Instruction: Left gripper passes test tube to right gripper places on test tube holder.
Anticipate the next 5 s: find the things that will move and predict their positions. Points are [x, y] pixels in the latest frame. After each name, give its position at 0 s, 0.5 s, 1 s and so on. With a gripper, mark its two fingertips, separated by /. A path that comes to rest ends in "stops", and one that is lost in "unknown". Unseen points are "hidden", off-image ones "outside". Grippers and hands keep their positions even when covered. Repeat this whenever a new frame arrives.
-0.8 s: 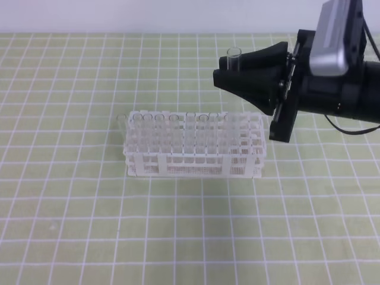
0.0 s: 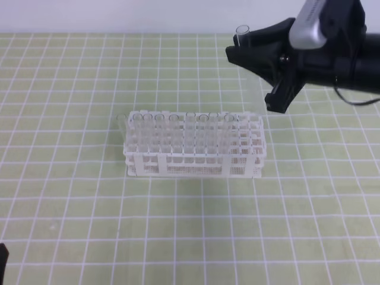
clear glass test tube: [251, 76] [264, 69] [253, 63] [275, 87] [256, 103] [243, 114] [237, 121] [236, 125] [238, 140] [239, 143] [239, 143]
right gripper: [226, 53]/[234, 39] [235, 52]/[243, 39] [235, 31]/[249, 23] [270, 49]/[286, 47] [246, 66]/[260, 63] [232, 81]/[245, 77] [226, 89]/[238, 85] [225, 94]/[236, 90] [228, 103]/[246, 95] [245, 76]/[265, 67] [295, 52]/[305, 44]

